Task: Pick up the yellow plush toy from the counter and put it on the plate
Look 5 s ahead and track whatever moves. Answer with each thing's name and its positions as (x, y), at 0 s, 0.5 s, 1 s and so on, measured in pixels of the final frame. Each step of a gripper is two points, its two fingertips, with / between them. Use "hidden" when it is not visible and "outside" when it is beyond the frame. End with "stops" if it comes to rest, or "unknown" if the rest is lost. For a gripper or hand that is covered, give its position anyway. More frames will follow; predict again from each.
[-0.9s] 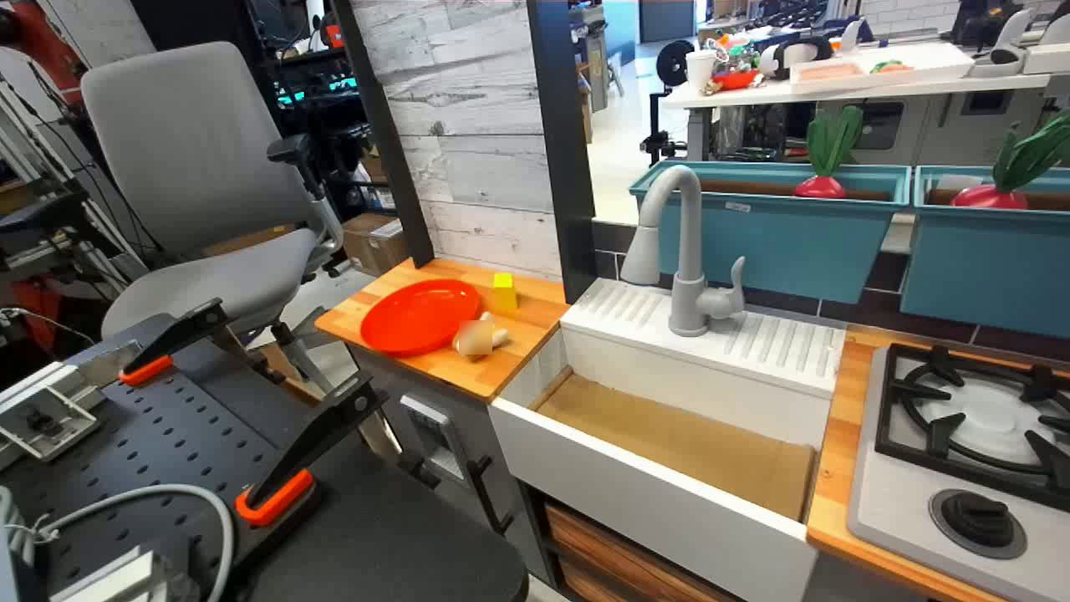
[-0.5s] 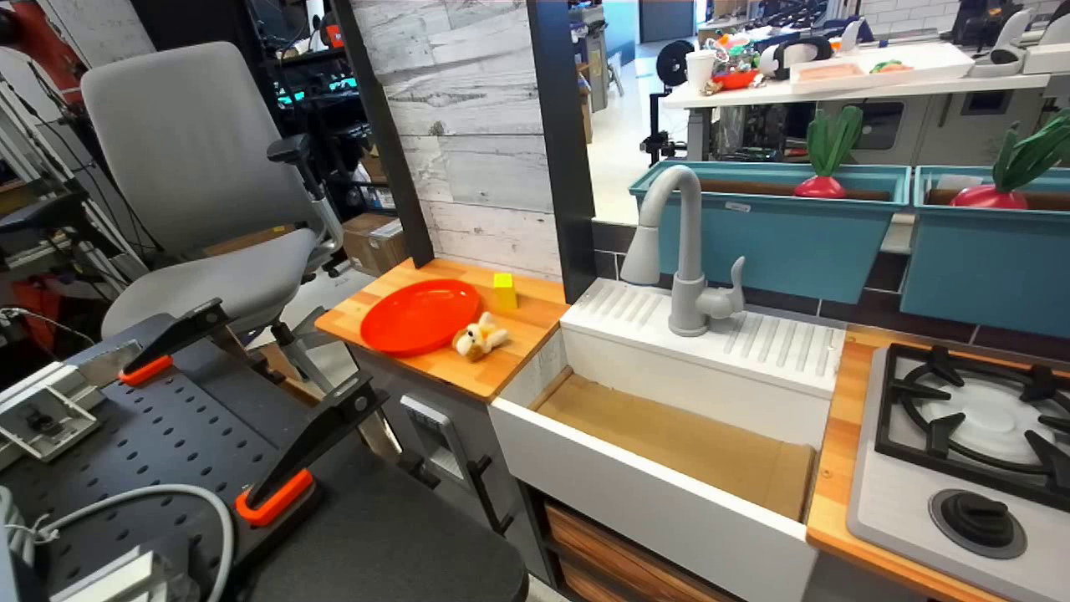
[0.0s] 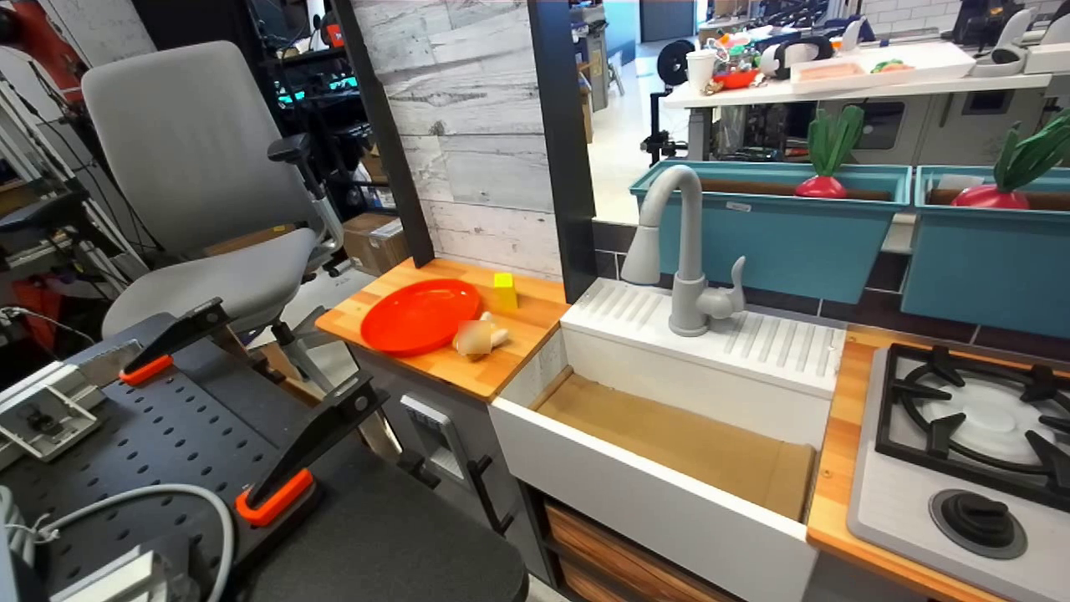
gripper: outside outside (382, 126)/(348, 111) (426, 174)/(391, 156) (432, 204)/(398, 186) (470, 261)/(435, 245) (512, 271)/(472, 263) (525, 277)/(485, 272) (527, 282)/(488, 279) (520, 297)/(500, 295) (517, 299)/(503, 298)

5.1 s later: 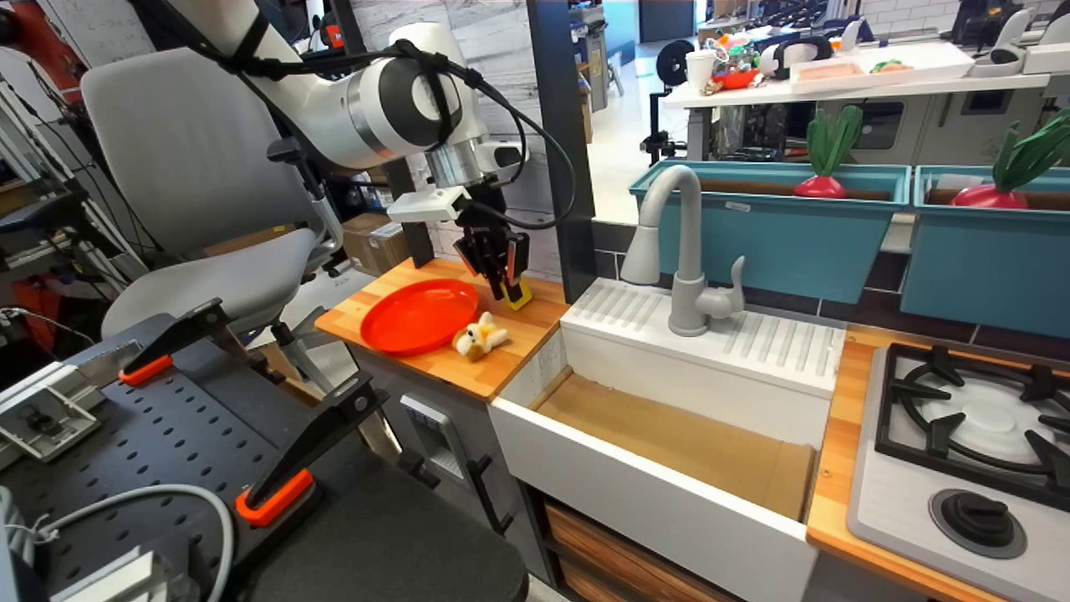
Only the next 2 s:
yellow block: (513, 291) (493, 265) (433, 279) (427, 300) (420, 322)
gripper: (517, 299)/(504, 297) (496, 272)/(483, 271) (434, 288)/(421, 287) (413, 324)/(398, 323) (426, 327)/(402, 327)

